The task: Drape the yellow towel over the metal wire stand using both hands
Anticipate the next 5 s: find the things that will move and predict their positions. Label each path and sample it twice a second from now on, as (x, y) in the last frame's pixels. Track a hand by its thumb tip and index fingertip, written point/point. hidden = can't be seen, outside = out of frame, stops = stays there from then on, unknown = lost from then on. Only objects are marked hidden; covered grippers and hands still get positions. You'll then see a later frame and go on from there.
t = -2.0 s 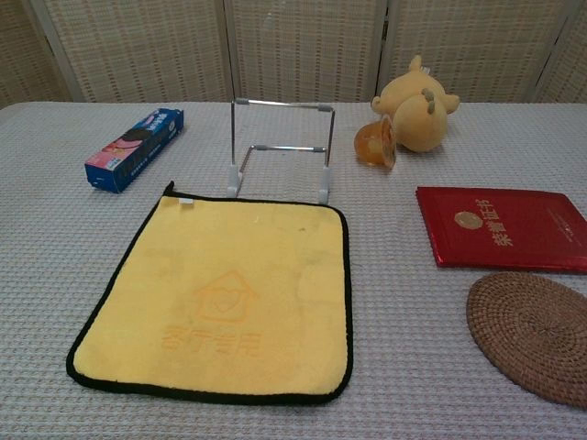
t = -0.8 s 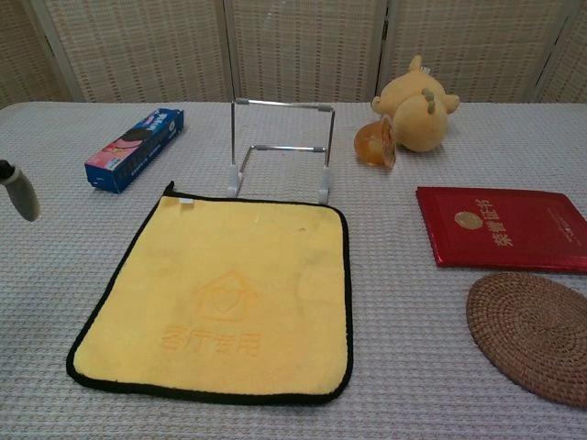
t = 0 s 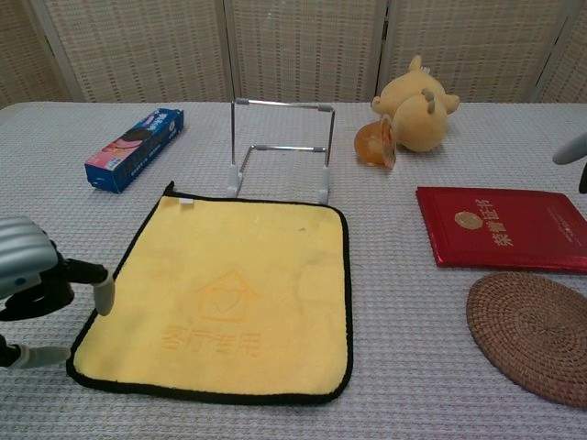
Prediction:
yellow towel with dark backing: (225, 295) (225, 295) (226, 295) (229, 292) (231, 290) (232, 288) (232, 288) (232, 287) (232, 285) (231, 282) (231, 257)
left robot hand: (70, 353)/(104, 313) (79, 375)/(116, 335) (85, 380)/(123, 340) (106, 365)/(133, 329) (120, 342)/(132, 325) (128, 333)/(136, 319) (124, 328)/(134, 314) (124, 325)/(133, 311) (121, 320)/(129, 306) (118, 315)/(126, 300) (121, 259)/(127, 244)
right robot hand: (585, 238)/(555, 160) (585, 242)/(552, 164) (585, 240)/(563, 163) (585, 239)/(571, 161) (585, 240)/(564, 161) (546, 286)/(474, 210) (423, 361)/(359, 308) (370, 387)/(331, 354) (344, 382)/(317, 356) (323, 378)/(312, 362) (309, 323)/(309, 308)

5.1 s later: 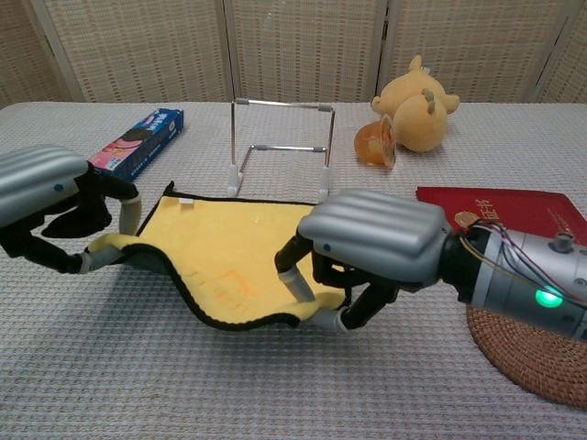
yellow towel with dark backing: (231, 254) (249, 164) (289, 112) (297, 100) (285, 105) (277, 104) (279, 107) (278, 126) (277, 143) stops
left robot hand: (122, 251)/(127, 236) (163, 93)/(166, 75) (215, 7)/(209, 0) (227, 6)/(223, 0) (219, 13)/(218, 0) (218, 14)/(219, 0) (225, 15)/(225, 2) (220, 33)/(224, 9) (188, 58)/(197, 1) (100, 89)/(113, 14) (20, 111)/(34, 32)
right robot hand: (307, 315)/(308, 301) (337, 144)/(343, 128) (361, 37)/(369, 17) (371, 27)/(377, 9) (354, 34)/(359, 17) (347, 29)/(352, 14) (355, 37)/(358, 22) (355, 45)/(346, 15) (376, 54)/(361, 0) (466, 39)/(452, 0) (556, 7)/(546, 0)

